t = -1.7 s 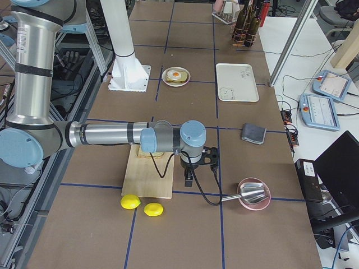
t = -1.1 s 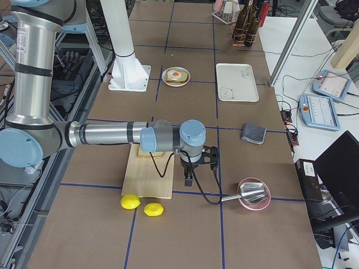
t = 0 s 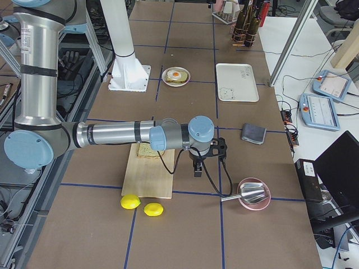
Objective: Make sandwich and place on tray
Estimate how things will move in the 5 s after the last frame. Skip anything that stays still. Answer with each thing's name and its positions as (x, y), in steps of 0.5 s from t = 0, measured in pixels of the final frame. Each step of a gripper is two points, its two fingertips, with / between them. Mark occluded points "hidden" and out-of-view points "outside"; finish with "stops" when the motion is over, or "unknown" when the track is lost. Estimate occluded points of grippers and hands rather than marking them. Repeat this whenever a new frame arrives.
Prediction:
robot's left gripper: (213, 4)/(208, 8) (216, 8)/(212, 12) (213, 14)/(211, 18) (210, 18)/(209, 21) stops
robot's right gripper: (197, 154)/(197, 173) (196, 143)/(197, 161) (183, 141)/(182, 157) (169, 145)/(167, 160) (160, 146)/(158, 162) (155, 148)/(154, 162) (151, 150)/(150, 161) (150, 152)/(149, 159) (149, 155)/(149, 156) (150, 153)/(150, 153) (156, 139)/(156, 139)

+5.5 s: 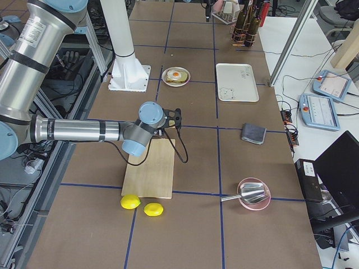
robot's left gripper: (209, 19)/(207, 22) (209, 19)/(207, 23) (209, 19)/(207, 23) (209, 19)/(207, 23) (209, 19)/(207, 23) (209, 19)/(207, 23) (208, 20)/(207, 24) (203, 31)/(203, 35) (192, 44)/(193, 48) (181, 60)/(182, 63) (177, 66)/(177, 69)
robot's right gripper: (166, 121)/(166, 122) (186, 85)/(186, 86) (182, 65)/(182, 65) (172, 66)/(172, 67) (173, 70)/(173, 70) (177, 73)/(177, 73) (182, 72)/(180, 80) (186, 77)/(185, 88) (192, 86)/(194, 97) (196, 101)/(199, 113) (198, 110)/(201, 124)

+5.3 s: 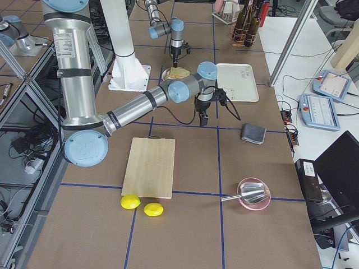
bread slice: (178, 73) (179, 73) (181, 73) (192, 72) (215, 69) (232, 69) (239, 71) stops
white plate with toast and fried egg: (176, 77) (177, 77) (177, 76) (189, 75) (212, 74) (229, 74) (237, 76) stops
robot's left gripper: (175, 69)/(175, 71) (175, 70)/(175, 71) (175, 70)/(175, 70) (180, 67)/(180, 67) (201, 66)/(201, 66) (219, 69)/(220, 69) (224, 73)/(225, 72) (220, 71)/(226, 70) (211, 58)/(218, 58) (211, 40)/(214, 43) (215, 19)/(215, 24)
robot's right gripper: (198, 112)/(202, 125) (198, 112)/(202, 126) (198, 114)/(202, 128) (197, 121)/(201, 135) (196, 140)/(202, 156) (194, 154)/(199, 172) (191, 156)/(195, 174) (191, 156)/(195, 174) (191, 157)/(195, 175) (191, 158)/(194, 176) (192, 162)/(196, 180)

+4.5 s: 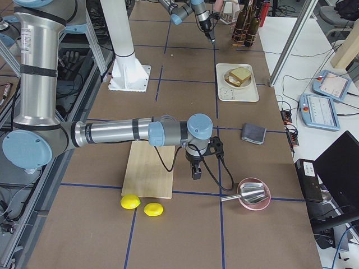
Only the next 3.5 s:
robot's left gripper: (210, 41)/(214, 44) (215, 20)/(215, 26) outside/(214, 3) outside outside outside stops
robot's right gripper: (191, 158)/(194, 176) (192, 162)/(195, 180) (192, 162)/(196, 181) (192, 162)/(195, 181) (192, 163)/(194, 182) (192, 164)/(192, 183) stops

